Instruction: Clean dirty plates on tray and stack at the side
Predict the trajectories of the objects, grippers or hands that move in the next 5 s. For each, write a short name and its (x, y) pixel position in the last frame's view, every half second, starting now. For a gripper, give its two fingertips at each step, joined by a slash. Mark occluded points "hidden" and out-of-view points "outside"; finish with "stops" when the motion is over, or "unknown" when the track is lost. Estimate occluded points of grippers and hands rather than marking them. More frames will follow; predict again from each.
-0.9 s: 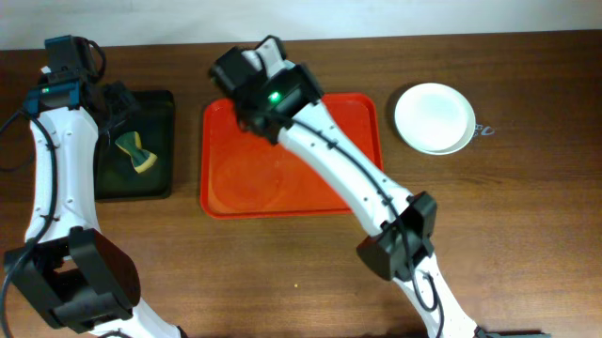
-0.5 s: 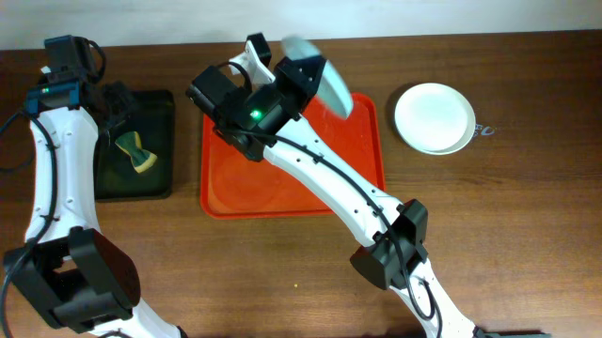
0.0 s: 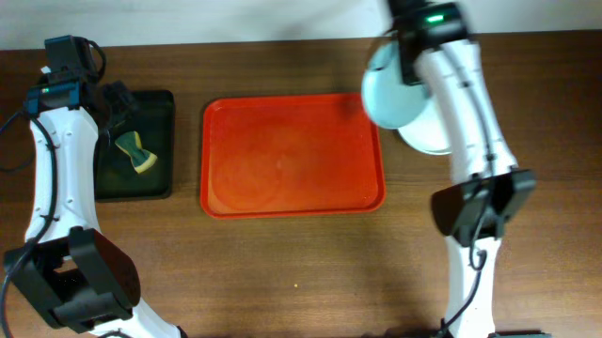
light blue plate: (395, 86) (433, 115) hidden (435, 116) stops
left gripper: (137, 106)/(105, 143) (137, 106)/(105, 143) (137, 106)/(105, 143) (137, 106)/(105, 143) (137, 106)/(105, 143) (137, 106)/(105, 143) (137, 106)/(105, 143) (143, 152)/(114, 175) (139, 200)/(190, 199) (141, 214)/(197, 208) (141, 215)/(198, 209)
right gripper: (397, 58)/(404, 62) (467, 121)/(471, 125) (347, 182)/(360, 180) (391, 202)/(422, 200) (420, 207)/(469, 203) (420, 203)/(472, 198) stops

